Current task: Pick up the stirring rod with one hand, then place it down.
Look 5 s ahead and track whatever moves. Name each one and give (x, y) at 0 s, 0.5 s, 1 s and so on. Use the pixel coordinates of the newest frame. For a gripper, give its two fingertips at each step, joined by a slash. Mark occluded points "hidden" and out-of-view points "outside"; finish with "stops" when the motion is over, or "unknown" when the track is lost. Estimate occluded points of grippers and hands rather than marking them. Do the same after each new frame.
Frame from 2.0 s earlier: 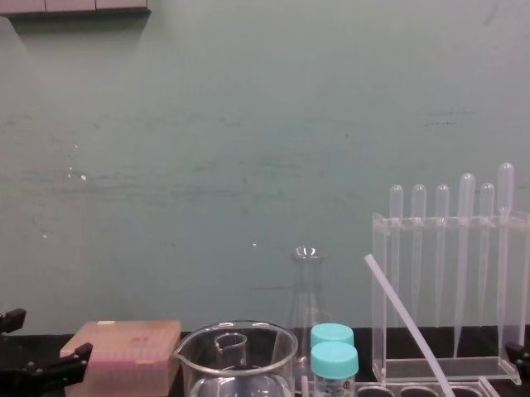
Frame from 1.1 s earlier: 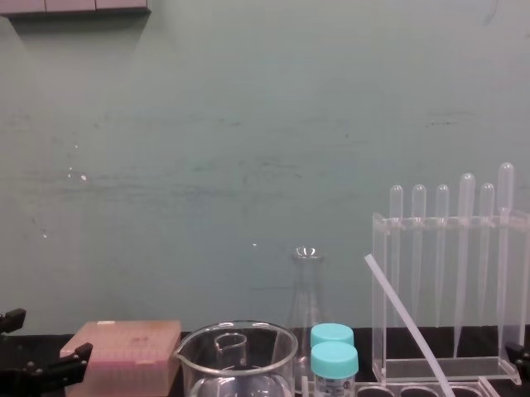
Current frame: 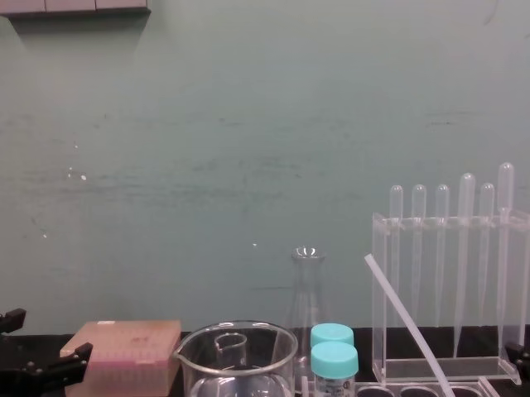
white stirring rod: (426, 355) (426, 355) (426, 355) (426, 355) (426, 355) (426, 355) (426, 355) (429, 328) (440, 250) (458, 206) (466, 224)
right black gripper: (508, 350)/(528, 322) (502, 213)/(528, 177) (381, 222)/(442, 176) (354, 310)/(403, 280) (353, 316)/(401, 289) (359, 311)/(395, 290) (372, 304)/(387, 294) (384, 271)/(391, 266) (405, 187)/(413, 181) (430, 144)/(439, 137) (437, 162)/(446, 155)

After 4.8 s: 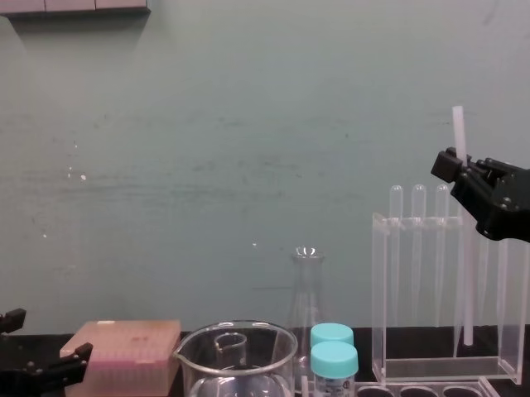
white stirring rod: (466, 226) (465, 222) (464, 219) (464, 219) (464, 219) (464, 219) (464, 219) (464, 219) (464, 219) (461, 224) (453, 245)
right black gripper: (437, 163)/(446, 156) (436, 160)/(446, 153) (436, 156)/(445, 150) (436, 156)/(445, 150) (436, 156)/(445, 150) (436, 156)/(445, 150) (436, 156)/(445, 150) (436, 156)/(445, 150) (436, 156)/(445, 150) (432, 160)/(441, 153) (423, 181)/(432, 174)

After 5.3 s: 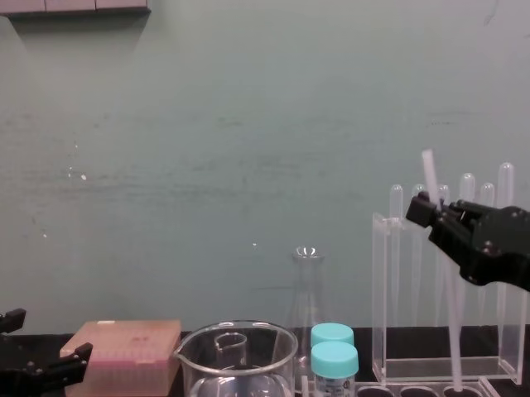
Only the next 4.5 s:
white stirring rod: (446, 270) (432, 324) (430, 348) (429, 350) (428, 354) stops
right black gripper: (412, 208)/(421, 201) (391, 263)/(399, 257) (382, 292)/(390, 285) (378, 294)/(391, 283) (368, 294)/(396, 270) (379, 261)/(422, 232) (435, 218)/(488, 194) (478, 308)/(528, 280) (477, 304)/(528, 277) (476, 299)/(528, 273)

